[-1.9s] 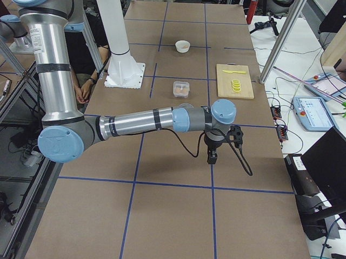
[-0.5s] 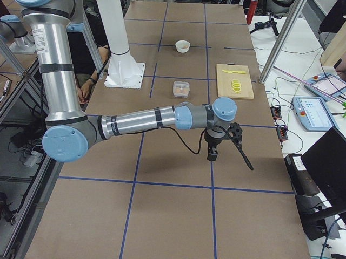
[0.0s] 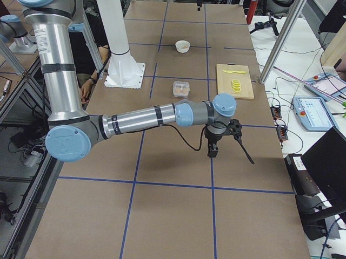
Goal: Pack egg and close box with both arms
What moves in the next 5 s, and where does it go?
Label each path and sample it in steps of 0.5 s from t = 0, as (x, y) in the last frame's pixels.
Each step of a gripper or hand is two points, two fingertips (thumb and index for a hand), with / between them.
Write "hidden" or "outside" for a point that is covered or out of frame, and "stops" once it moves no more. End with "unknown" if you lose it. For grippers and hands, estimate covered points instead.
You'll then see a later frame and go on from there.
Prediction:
robot's left gripper: (200, 6)/(199, 9) (192, 30)/(194, 33) (186, 41)/(191, 43) (185, 42)/(190, 44) (182, 43)/(187, 45) (182, 44)/(186, 46) (182, 45)/(186, 47) (182, 46)/(186, 48) (182, 46)/(185, 48) (182, 45)/(185, 47) (186, 42)/(189, 44)

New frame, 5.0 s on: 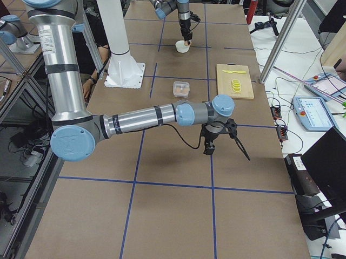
brown egg: (188, 43) (187, 59) (186, 71) (183, 76) (181, 82) hidden hidden hidden (180, 87) stops
robot's left gripper: (186, 42)/(189, 44) (191, 57)/(192, 59) (183, 77)/(183, 79) (180, 81)/(180, 84) (180, 80)/(179, 84) (187, 72)/(187, 77) (201, 44)/(199, 48) (213, 22)/(210, 26) (215, 18)/(213, 21) (214, 11)/(211, 16) outside/(208, 5)
robot's right gripper: (203, 137)/(205, 153) (203, 135)/(206, 151) (203, 134)/(206, 150) (202, 133)/(205, 149) (202, 133)/(206, 148) (200, 120)/(202, 134) (195, 104)/(195, 117) (184, 88)/(182, 99) (188, 72)/(185, 82) (202, 86)/(200, 99) (212, 131)/(214, 147)

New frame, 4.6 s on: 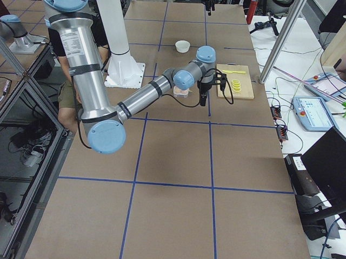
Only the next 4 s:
hand on the left: outside outside (84, 97)/(85, 101) (89, 91)/(89, 96) (93, 86)/(91, 92) (93, 86)/(91, 93) (92, 87)/(91, 94) (90, 91)/(88, 97) (87, 95)/(86, 100)
robot's left gripper: (213, 10)/(210, 15) outside/(208, 2) outside outside outside outside outside outside outside
robot's right gripper: (205, 94)/(204, 107) (213, 142)/(215, 159) (211, 166)/(214, 186) (211, 166)/(213, 186) (212, 162)/(214, 182) (213, 157)/(215, 176) (212, 156)/(214, 175) (212, 154)/(214, 172) (212, 152)/(214, 170)

